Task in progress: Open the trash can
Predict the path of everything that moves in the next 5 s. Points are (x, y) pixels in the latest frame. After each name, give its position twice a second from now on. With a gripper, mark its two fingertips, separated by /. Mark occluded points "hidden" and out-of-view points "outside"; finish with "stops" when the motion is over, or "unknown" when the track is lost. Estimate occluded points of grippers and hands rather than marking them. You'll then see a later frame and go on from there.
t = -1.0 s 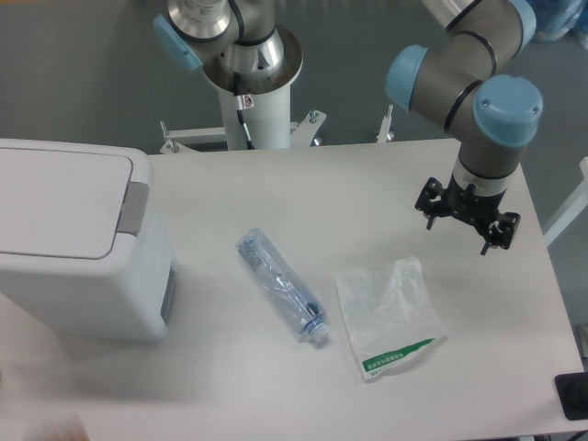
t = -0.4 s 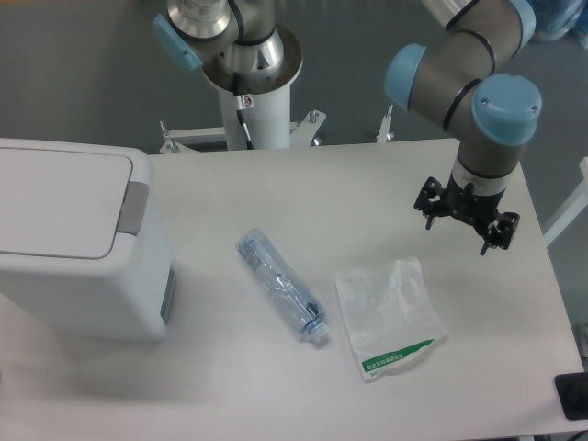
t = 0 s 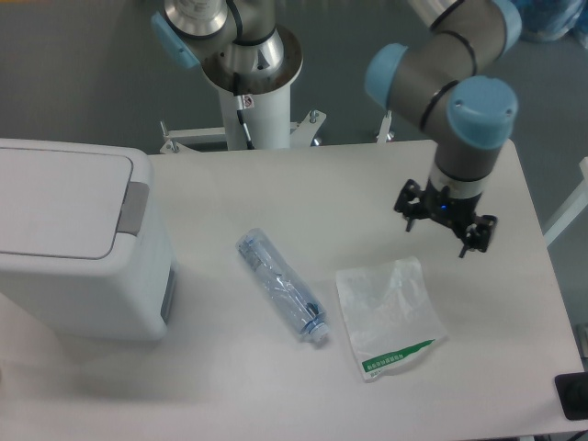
white trash can lid: (61, 202) (61, 202) (61, 202) (61, 202) (61, 202) (61, 202) (61, 202) (55, 195) (42, 180) hidden hidden
gripper: (463, 252)/(414, 227) (420, 255)/(367, 237) (333, 250)/(276, 234) (264, 247)/(201, 228) (216, 230)/(151, 208) (215, 235)/(151, 213) (213, 235)/(150, 214) (210, 231)/(145, 210) (199, 232)/(136, 212) (201, 235)/(137, 214) (236, 233)/(170, 215)

